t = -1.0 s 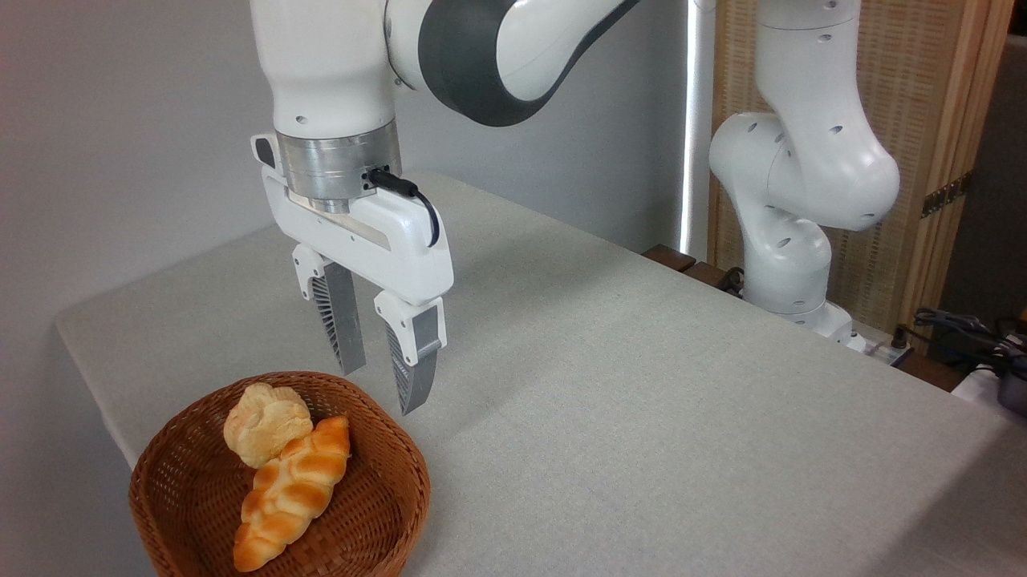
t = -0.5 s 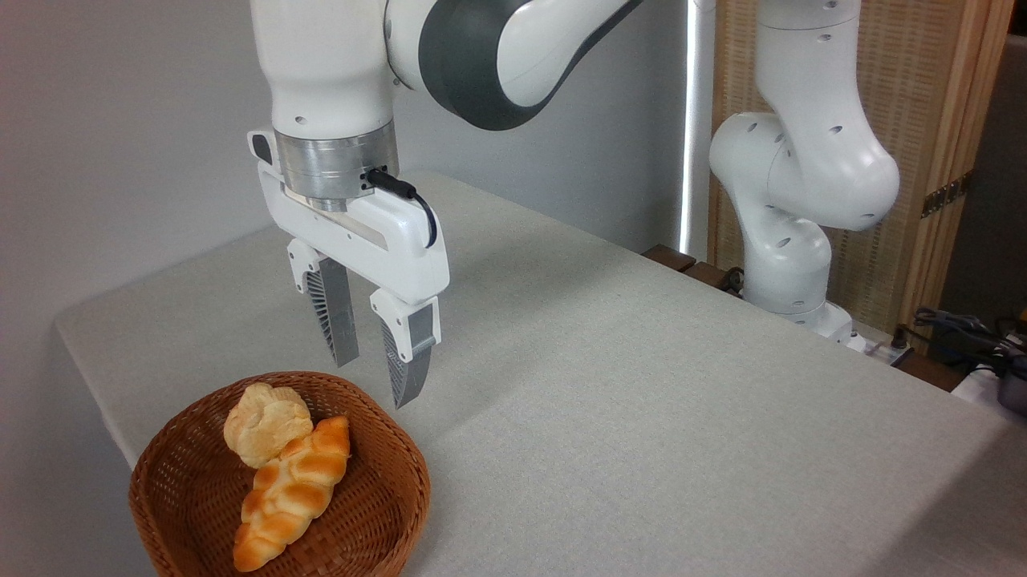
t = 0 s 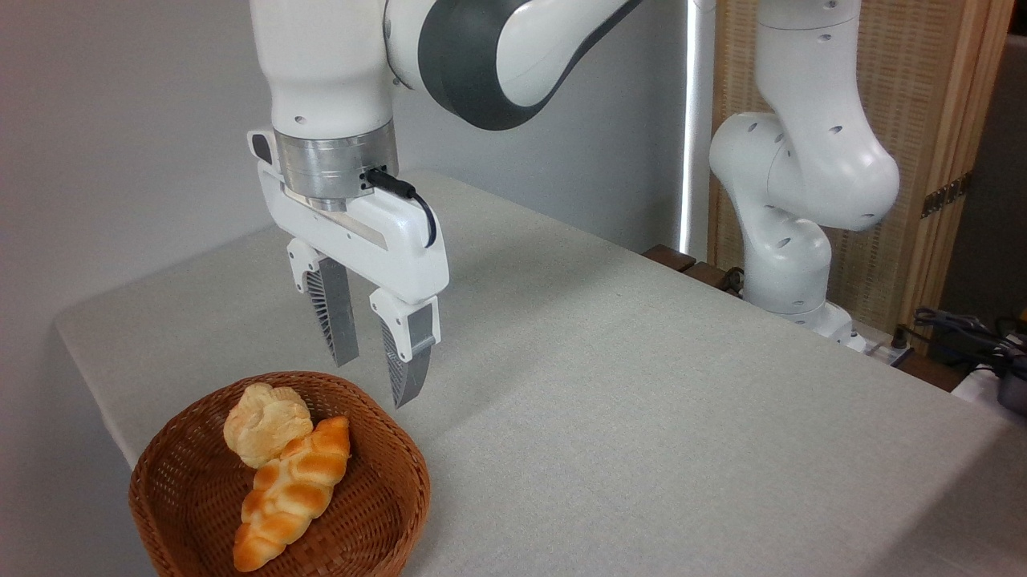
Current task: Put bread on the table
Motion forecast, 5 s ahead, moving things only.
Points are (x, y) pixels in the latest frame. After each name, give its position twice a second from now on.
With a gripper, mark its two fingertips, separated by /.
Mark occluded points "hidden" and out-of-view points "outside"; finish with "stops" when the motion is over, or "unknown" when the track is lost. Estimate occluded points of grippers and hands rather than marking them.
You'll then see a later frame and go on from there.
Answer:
robot gripper: (347, 362)/(404, 404) (347, 362)/(404, 404) (347, 362)/(404, 404) (347, 362)/(404, 404) (347, 362)/(404, 404) (347, 362)/(404, 403) (348, 361)/(406, 402) (340, 360)/(396, 403) (314, 359)/(365, 404) (289, 358)/(335, 405) (262, 380)/(306, 426)

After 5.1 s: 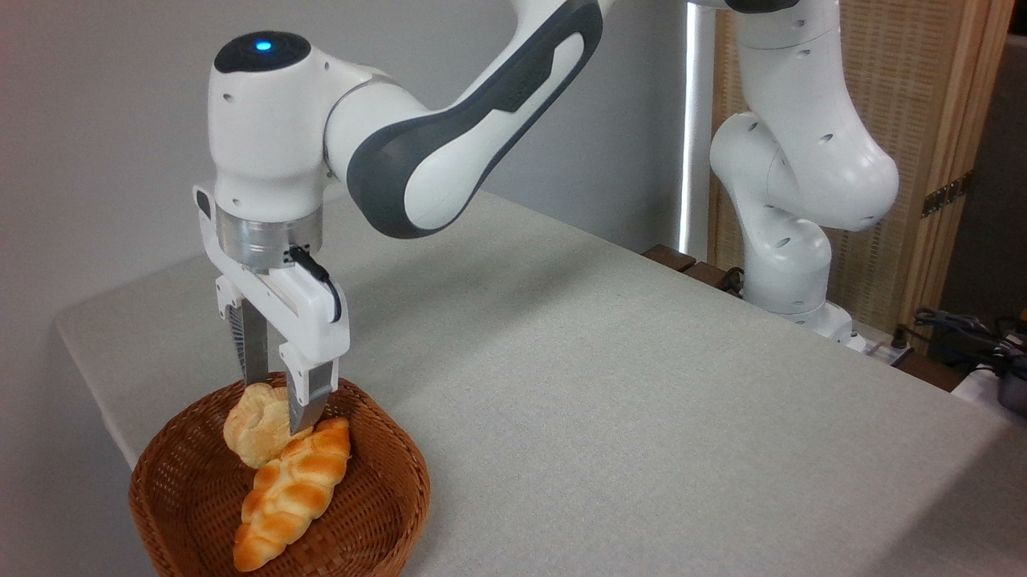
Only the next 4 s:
round pale bread roll: (268, 425) (268, 425) (265, 431) (271, 421) (278, 410) (338, 366) (379, 338) (414, 351) (412, 353)
robot gripper: (257, 386)/(300, 431) (260, 391)/(303, 441) (236, 418)/(258, 450) (241, 407)/(266, 438) (247, 396)/(274, 426) (309, 357)/(333, 383) (353, 330)/(374, 353) (382, 340)/(400, 361) (348, 335)/(382, 370)

